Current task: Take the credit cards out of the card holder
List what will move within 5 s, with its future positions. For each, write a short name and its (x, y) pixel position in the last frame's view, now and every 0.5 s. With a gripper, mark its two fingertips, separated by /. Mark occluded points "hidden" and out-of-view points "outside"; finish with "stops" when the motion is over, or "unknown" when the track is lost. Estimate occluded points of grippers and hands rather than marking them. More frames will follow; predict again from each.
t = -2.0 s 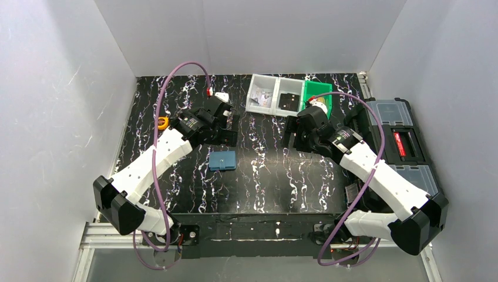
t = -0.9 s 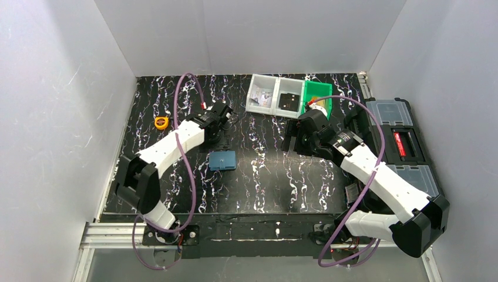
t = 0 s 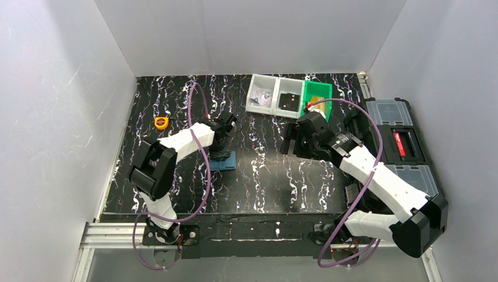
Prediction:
blue card holder: (223, 160) (228, 161) (243, 164) (239, 166) (229, 171) (229, 171) (230, 170) (231, 169) (237, 169) (248, 172) (253, 175)
robot's left gripper: (221, 160)/(225, 159) (230, 160)/(231, 160) (251, 163)/(251, 163) (240, 164)/(240, 164) (223, 163)/(223, 163) (225, 161)/(226, 161) (226, 161)/(226, 161) (226, 161)/(226, 161) (226, 160)/(226, 160) (227, 161)/(235, 161) (243, 170)/(243, 170)
robot's right gripper: (281, 148)/(304, 152) (278, 151)/(300, 155) (270, 157)/(291, 160) (263, 163)/(282, 165) (237, 161)/(255, 159) (225, 165)/(241, 162) (227, 173)/(239, 170) (231, 169)/(238, 167) (243, 163)/(243, 163) (263, 170)/(263, 170) (273, 176)/(273, 176)

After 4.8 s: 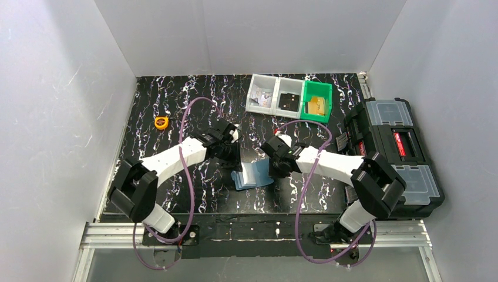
robot's left gripper: (243, 169)/(243, 169) (243, 172)/(243, 172) (244, 173)/(244, 173) (248, 173)/(248, 173) (259, 170)/(259, 170) (261, 171)/(261, 171) (261, 172)/(261, 172) (262, 175)/(262, 175) (262, 175)/(262, 175) (252, 172)/(256, 171) (233, 163)/(242, 164)
robot's right gripper: (272, 176)/(272, 176) (272, 178)/(272, 178) (266, 171)/(276, 171) (264, 163)/(272, 164) (266, 172)/(273, 173) (268, 179)/(269, 179) (272, 179)/(273, 179) (271, 167)/(273, 167) (265, 173)/(268, 173) stops

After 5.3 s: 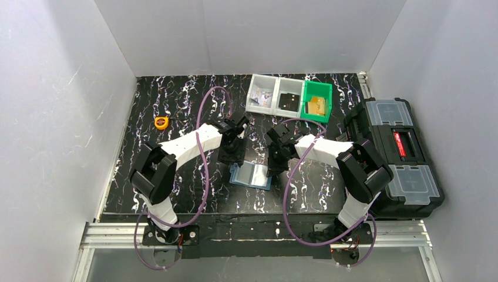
blue card holder: (251, 175) (251, 175) (248, 174) (237, 171) (237, 171) (239, 172) (243, 171) stops
robot's left gripper: (232, 164)/(241, 166) (233, 166)/(238, 166) (230, 164)/(230, 164) (239, 157)/(239, 157) (236, 158)/(236, 158) (214, 172)/(214, 172) (219, 174)/(219, 174) (221, 170)/(221, 170) stops
robot's right gripper: (267, 175)/(267, 175) (267, 175)/(267, 175) (265, 175)/(266, 175) (262, 170)/(265, 170) (260, 167)/(264, 167) (256, 168)/(260, 168) (253, 168)/(257, 169) (248, 166)/(255, 167) (248, 170)/(257, 172) (246, 170)/(257, 172) (243, 168)/(257, 171)

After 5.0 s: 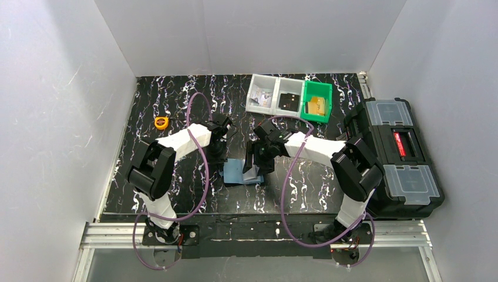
robot's left gripper: (222, 170)/(222, 170) (222, 169)/(222, 169) (222, 168)/(222, 168) (214, 166)/(223, 166) (211, 163)/(221, 162) (222, 164)/(227, 163) (231, 164)/(235, 164) (240, 169)/(243, 169) (234, 171)/(235, 171) stops
robot's right gripper: (243, 171)/(257, 174) (241, 170)/(255, 173) (236, 166)/(250, 169) (226, 163)/(240, 166) (216, 167)/(232, 170) (216, 163)/(234, 166) (224, 155)/(241, 160) (251, 161)/(263, 165) (255, 170)/(257, 170) (253, 171)/(255, 171) (252, 172)/(253, 173)

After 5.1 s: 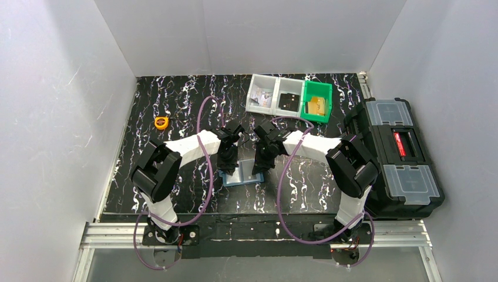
robot's left gripper: (234, 174)/(234, 174) (234, 174)/(234, 174) (234, 174)/(234, 174) (234, 174)/(234, 174) (234, 174)/(234, 174) (234, 174)/(234, 174) (234, 174)/(234, 174) (232, 175)/(233, 175) (225, 171)/(227, 171) (220, 167)/(221, 167) (226, 172)/(226, 172)
robot's right gripper: (252, 172)/(253, 173) (254, 173)/(255, 173) (253, 173)/(256, 174) (252, 172)/(257, 174) (250, 172)/(256, 174) (245, 169)/(254, 172) (241, 168)/(252, 172) (234, 166)/(248, 171) (229, 164)/(243, 170) (224, 157)/(237, 163) (223, 157)/(237, 163)

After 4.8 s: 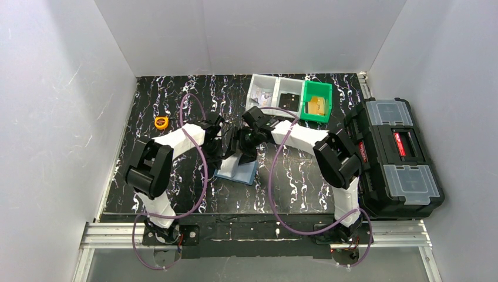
robot's left gripper: (221, 168)/(222, 168) (227, 175)/(227, 175) (223, 170)/(224, 170) (227, 170)/(228, 170) (227, 171)/(227, 171) (228, 171)/(228, 171) (228, 171)/(228, 171) (231, 173)/(231, 173) stops
robot's right gripper: (223, 158)/(237, 163) (224, 158)/(238, 163) (231, 165)/(243, 169) (234, 166)/(240, 168) (236, 170)/(242, 172) (234, 171)/(240, 173) (236, 172)/(240, 173) (237, 172)/(239, 173) (240, 172)/(241, 172) (245, 171)/(246, 171) (243, 170)/(245, 171)

